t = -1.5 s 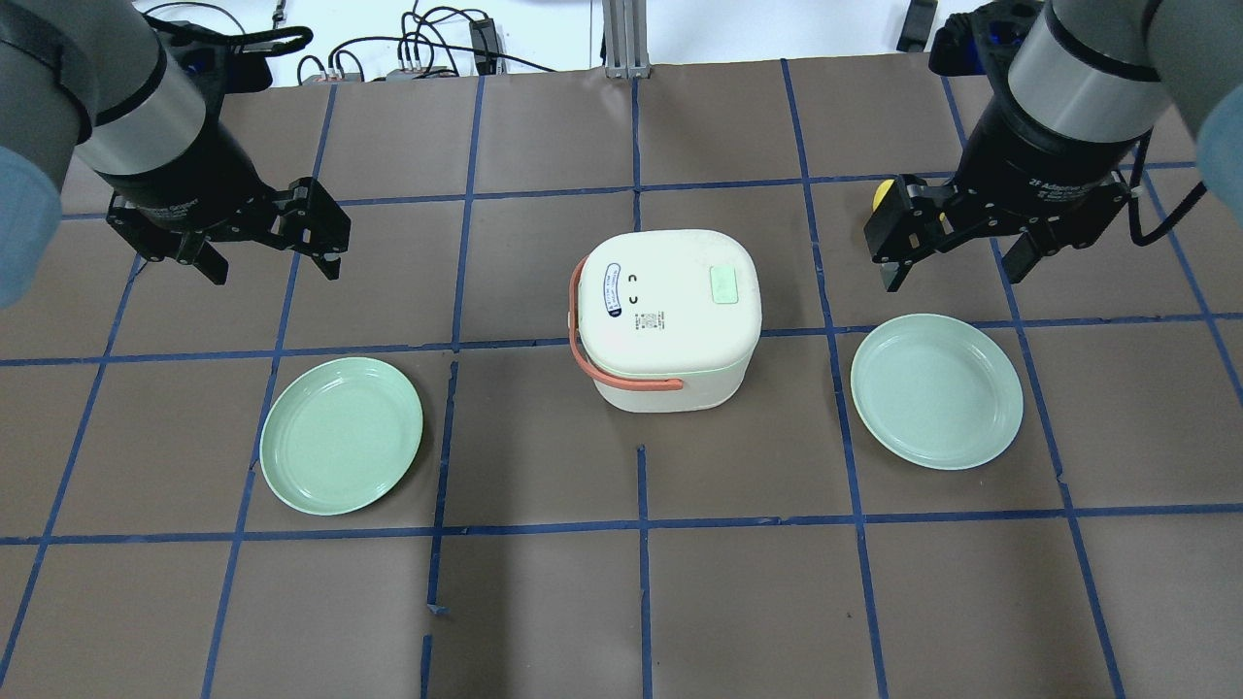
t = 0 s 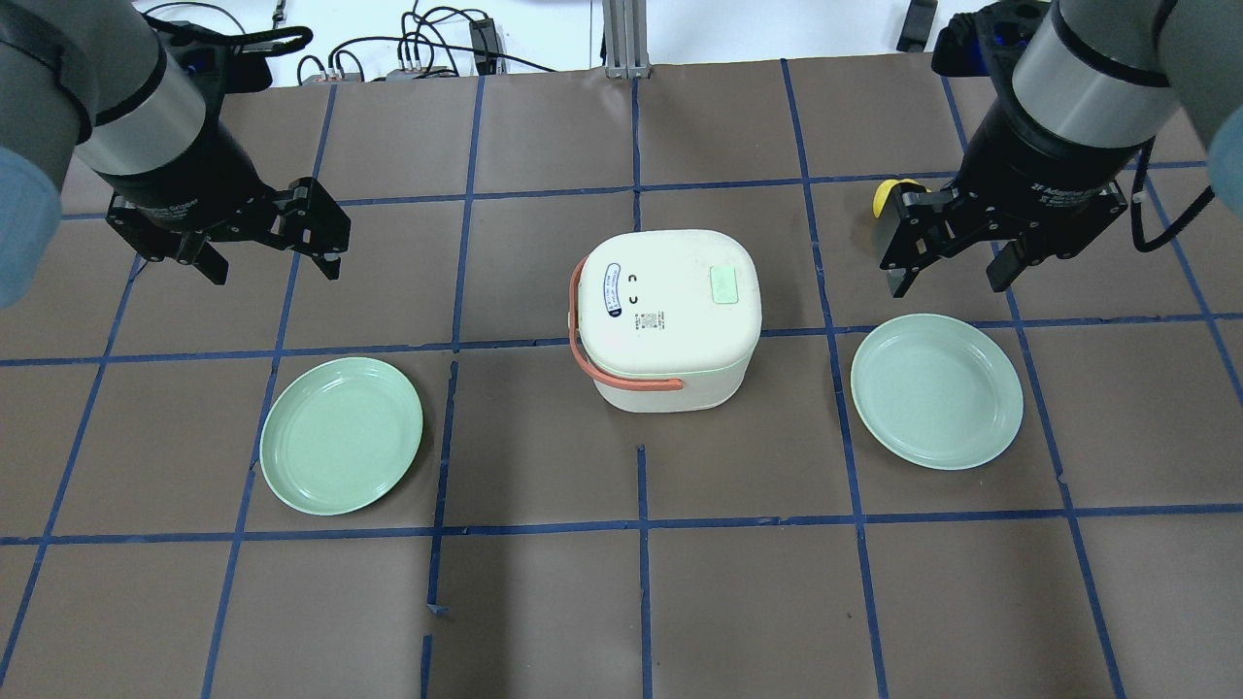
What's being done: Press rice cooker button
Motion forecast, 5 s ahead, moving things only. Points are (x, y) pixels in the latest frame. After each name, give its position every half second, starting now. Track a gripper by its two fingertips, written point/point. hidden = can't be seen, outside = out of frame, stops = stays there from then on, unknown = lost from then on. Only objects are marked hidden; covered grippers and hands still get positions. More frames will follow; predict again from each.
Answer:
robot's right gripper: (894, 287)/(996, 281) (892, 284)/(908, 284) (832, 262)/(832, 262) (797, 253)/(797, 253) (757, 252)/(758, 252) (734, 246)/(735, 246) (720, 260)/(720, 260) stops

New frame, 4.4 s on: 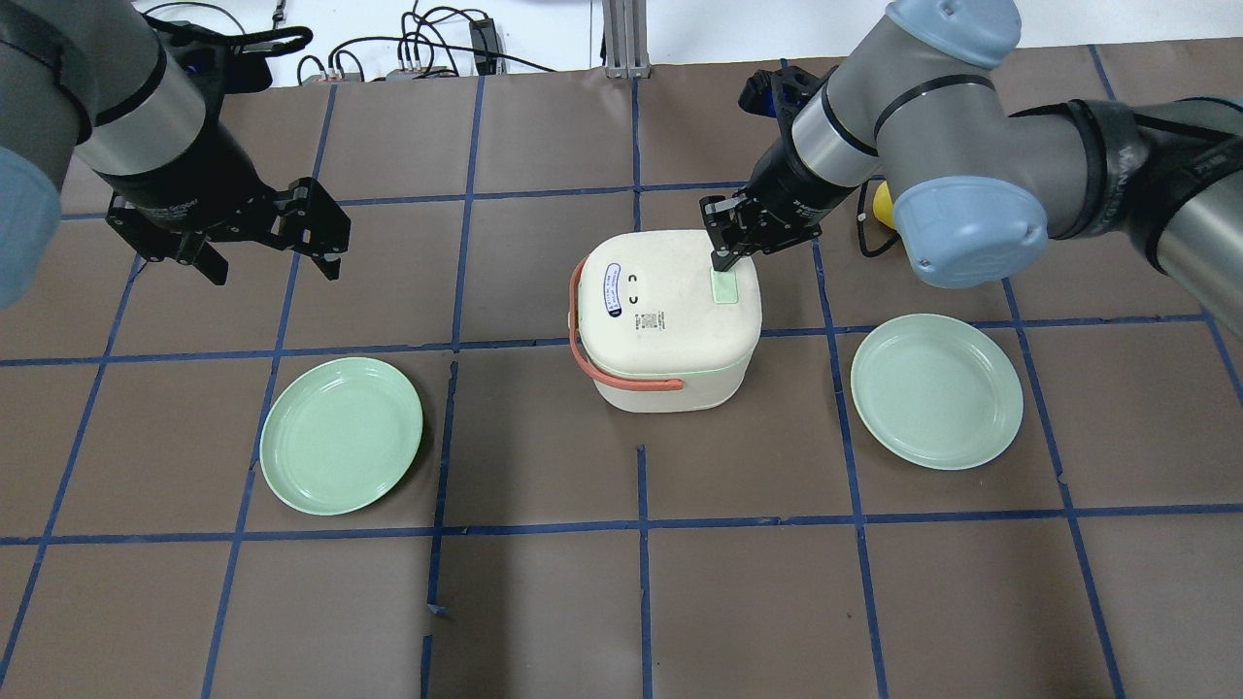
white rice cooker lid: (668, 303) (668, 303) (666, 302) (629, 279) (593, 256) (583, 252) stops
robot's right gripper: (719, 263)/(720, 263) (719, 269)/(719, 269) (720, 267)/(720, 267) (726, 275)/(753, 276) (754, 272)/(842, 270) (826, 239)/(929, 239) (874, 251)/(982, 253) (870, 246)/(977, 247) (864, 200)/(969, 201) (862, 189)/(965, 189) (860, 191)/(963, 193)

